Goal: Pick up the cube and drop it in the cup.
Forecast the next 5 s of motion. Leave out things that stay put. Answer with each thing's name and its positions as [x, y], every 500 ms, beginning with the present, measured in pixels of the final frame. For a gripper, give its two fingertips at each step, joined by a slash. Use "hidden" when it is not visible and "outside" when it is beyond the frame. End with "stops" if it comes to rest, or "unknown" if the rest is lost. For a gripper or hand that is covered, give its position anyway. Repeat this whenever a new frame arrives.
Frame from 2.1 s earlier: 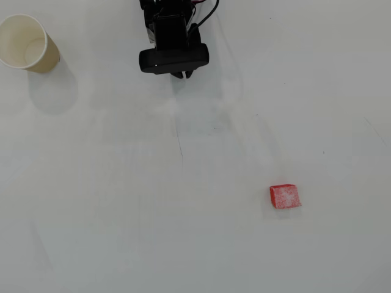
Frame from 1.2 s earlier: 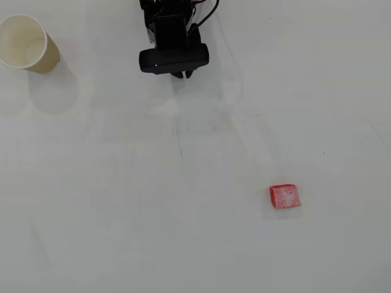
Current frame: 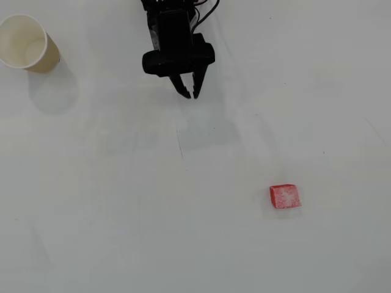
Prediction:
gripper: [193, 100]/[193, 100] [193, 119]/[193, 119] [194, 121]/[194, 121] [216, 115]/[216, 115] [237, 106]/[237, 106] [248, 108]/[245, 110] [259, 108]/[234, 125] [274, 121]/[249, 139] [292, 142]/[268, 161] [301, 158]/[277, 176] [300, 165]/[269, 188]

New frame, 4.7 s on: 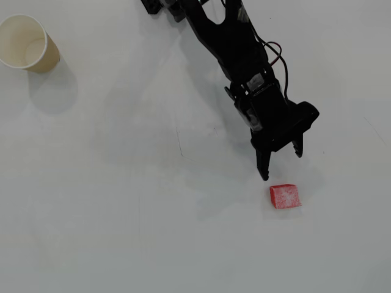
red cube: [285, 197] [285, 197] [285, 197] [285, 197] [283, 199] [281, 201] [284, 200] [290, 199] [288, 200] [282, 194] [245, 183]
gripper: [303, 162]/[273, 184] [298, 170]/[267, 192] [298, 179]/[267, 201] [302, 185]/[271, 206] [299, 198]/[267, 217] [293, 202]/[261, 221] [298, 202]/[268, 220] [298, 202]/[286, 210] [298, 202]/[286, 210] [291, 199]/[278, 206] [260, 190]/[244, 196]

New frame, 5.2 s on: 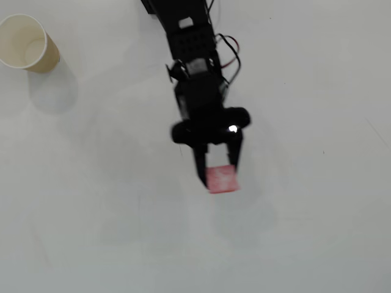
red cube: [222, 179] [139, 147] [60, 114] [47, 88] [34, 62] [21, 37] [27, 37] [23, 37] [17, 37] [18, 35] [22, 34]
gripper: [235, 188]/[218, 193] [148, 161]/[130, 159] [67, 134]/[51, 125] [12, 85]/outside [4, 55]/outside [25, 51]/[16, 37] [39, 50]/[30, 37] [31, 51]/[22, 38] [15, 51]/[6, 37] [23, 47]/[15, 33] [29, 47]/[20, 33]

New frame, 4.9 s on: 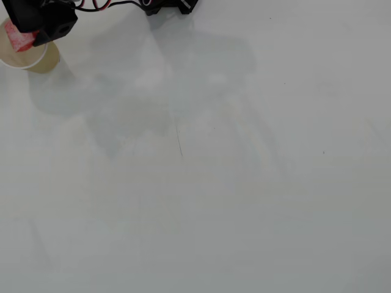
red cube: [21, 34] [23, 35] [21, 34] [29, 51] stops
gripper: [28, 46]/[20, 33] [29, 47]/[21, 33] [26, 47]/[17, 33] [24, 46]/outside [22, 46]/outside [5, 50]/outside [35, 76]/[35, 76] [136, 117]/[136, 117] [185, 92]/[185, 92] [192, 83]/[192, 83] [192, 78]/[192, 78]

